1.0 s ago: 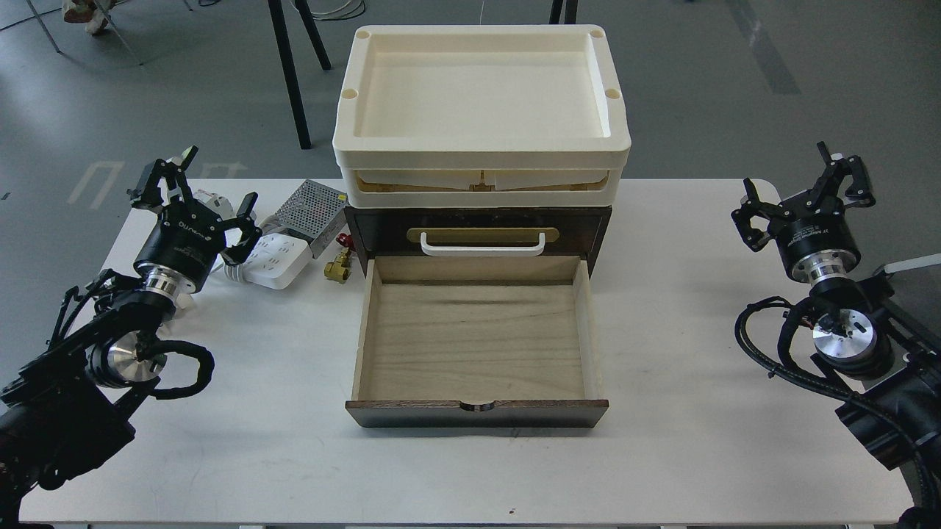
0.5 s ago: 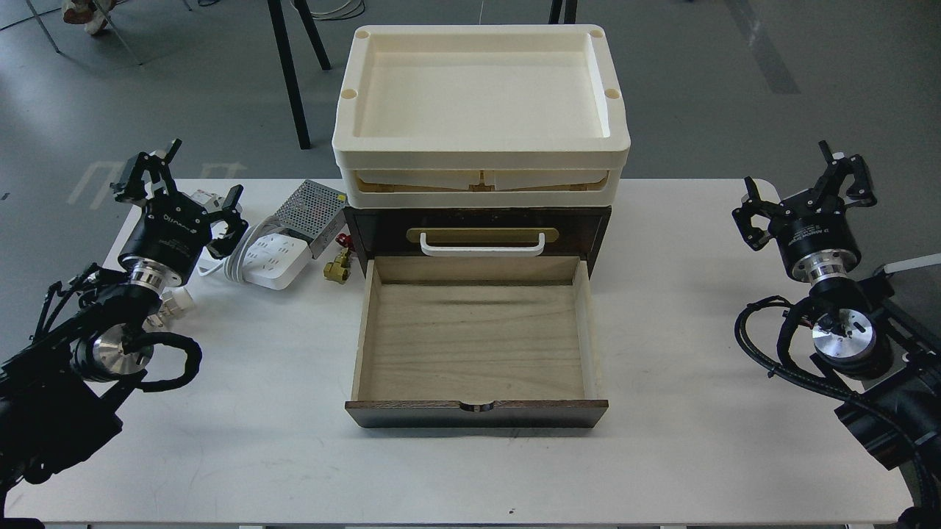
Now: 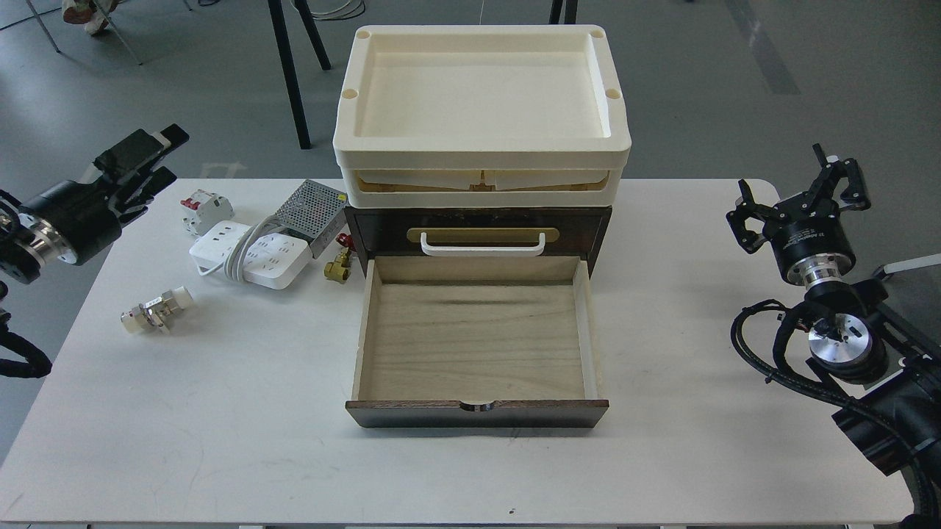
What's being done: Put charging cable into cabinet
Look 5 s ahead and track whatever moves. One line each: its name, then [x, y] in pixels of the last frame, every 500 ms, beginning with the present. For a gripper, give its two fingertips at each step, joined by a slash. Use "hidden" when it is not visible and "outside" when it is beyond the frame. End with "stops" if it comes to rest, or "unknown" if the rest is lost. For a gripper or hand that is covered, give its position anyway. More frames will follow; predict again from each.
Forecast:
white power strip with coiled cable: [250, 254] [250, 254] [250, 254] [250, 254] [251, 253] [181, 152] [113, 31] hidden [587, 257] [517, 359] [513, 329]
robot's left gripper: [176, 143]/[170, 186] [237, 233]/[191, 217] [263, 249]/[228, 234] [252, 255]/[223, 244] [232, 252]/[229, 251] [180, 183]/[179, 183] [65, 35]/[63, 34] outside [557, 204]/[557, 203] [501, 345]/[500, 343] [485, 303]/[484, 300]

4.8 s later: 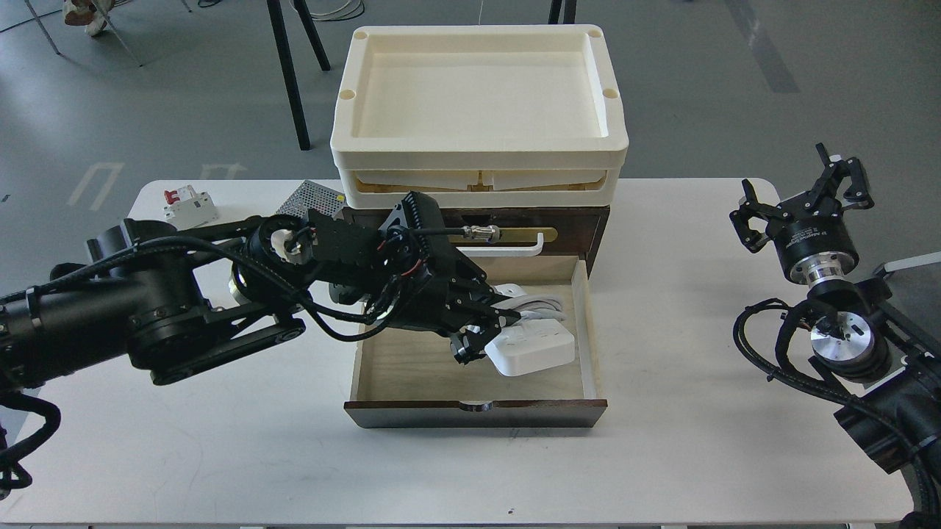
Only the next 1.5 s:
white power strip with coiled cable: [525, 332] [491, 325] [479, 343] [478, 348]
robot's left gripper: [508, 320]/[507, 317] [468, 318]/[457, 298] [512, 305]/[480, 258] outside

